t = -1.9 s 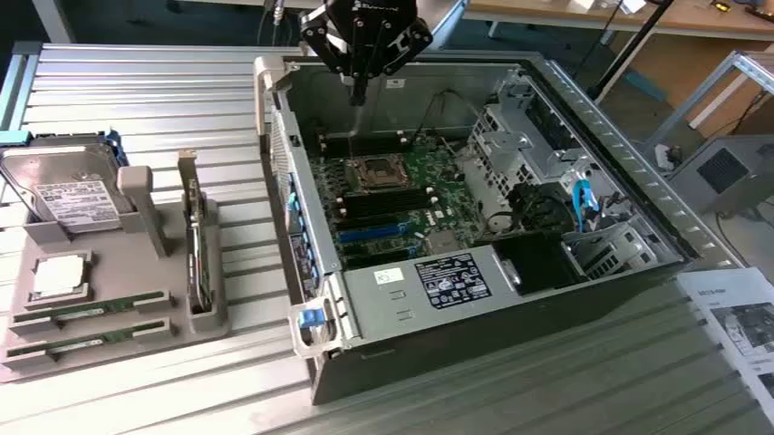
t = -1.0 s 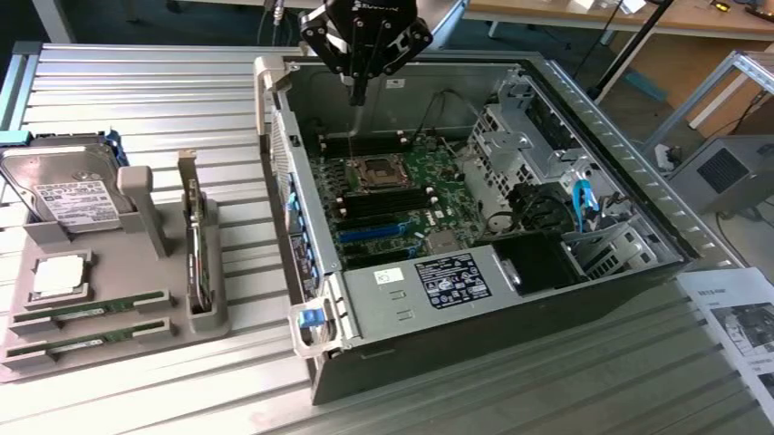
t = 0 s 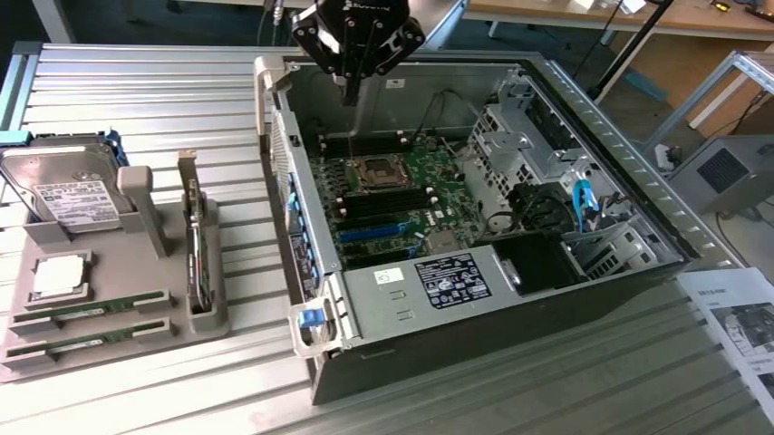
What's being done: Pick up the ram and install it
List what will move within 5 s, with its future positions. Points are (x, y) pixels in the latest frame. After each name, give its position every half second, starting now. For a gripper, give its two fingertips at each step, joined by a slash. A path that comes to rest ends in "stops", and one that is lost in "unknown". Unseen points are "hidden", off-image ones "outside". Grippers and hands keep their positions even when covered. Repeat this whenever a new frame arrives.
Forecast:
gripper: (349, 103)/(348, 103) (344, 103)/(344, 103) (340, 103)/(339, 103) (334, 104)/(333, 104) (328, 104)/(327, 104) (320, 104)/(319, 104) (313, 105)/(312, 105) (304, 105)/(303, 105) (291, 106)/(291, 106) (282, 106)/(281, 106) (272, 107)/(271, 107)

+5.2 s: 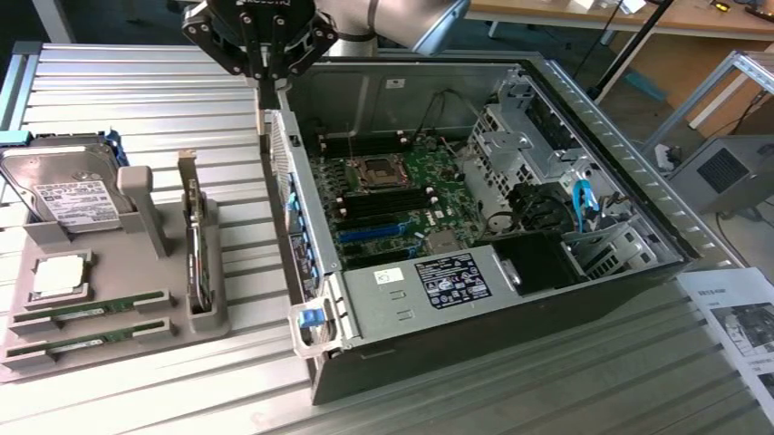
gripper: (268, 107)/(268, 107) (257, 108)/(256, 108) (248, 108)/(247, 108) (239, 109)/(238, 109) (230, 109)/(229, 109) (220, 110)/(218, 110) (204, 111)/(203, 111) (189, 111)/(187, 111) (176, 112)/(175, 112) (166, 113)/(164, 113) (154, 113)/(153, 113)

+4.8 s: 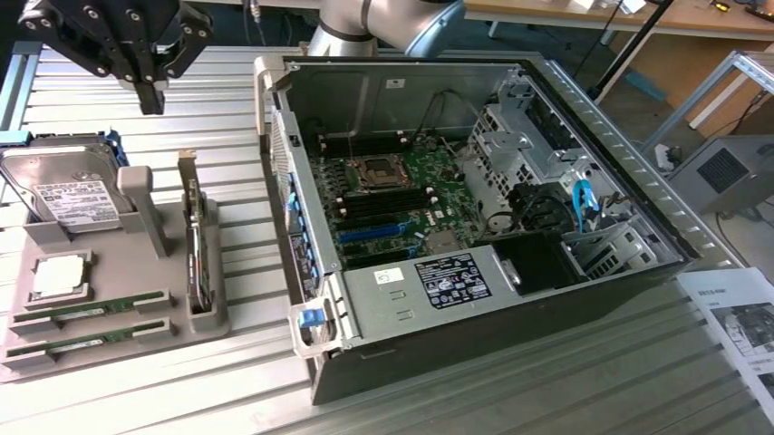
gripper: (158, 113)/(157, 113) (146, 114)/(145, 114) (134, 114)/(132, 114) (117, 115)/(116, 115) (104, 116)/(102, 116) (90, 117)/(88, 117) (81, 117)/(80, 117) (81, 117)/(80, 117) (81, 118)/(80, 118) (80, 126)/(79, 126) (79, 133)/(78, 134)

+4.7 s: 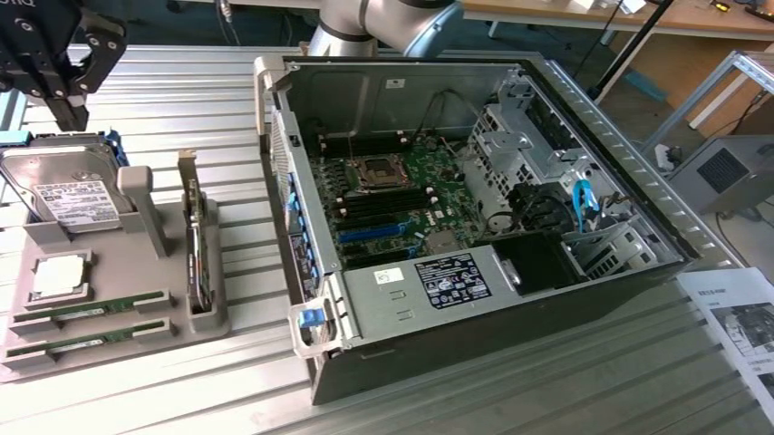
gripper: (80, 129)/(78, 129) (79, 137)/(77, 137) (77, 147)/(76, 147) (76, 154)/(75, 154) (76, 161)/(74, 161) (75, 163)/(74, 163) (75, 163)/(74, 163) (75, 163)/(74, 163) (75, 165)/(74, 165) stops

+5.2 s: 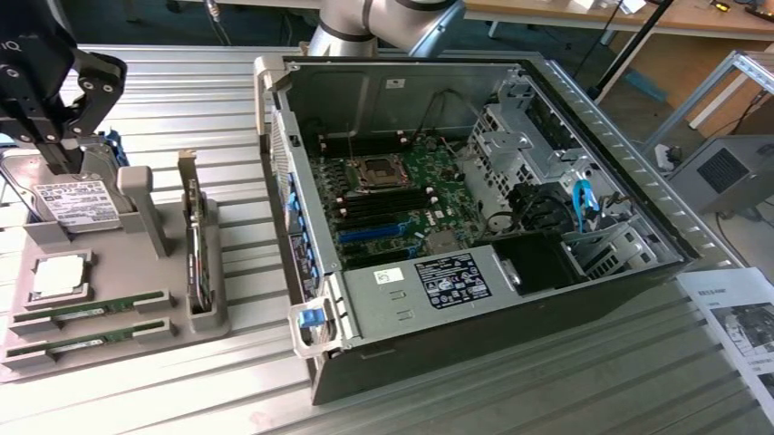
gripper: (74, 171)/(73, 171) (74, 173)/(72, 173) (74, 175)/(72, 175) (73, 178)/(72, 178) (72, 184)/(71, 185) (72, 191)/(70, 191) (71, 197)/(69, 197) stops

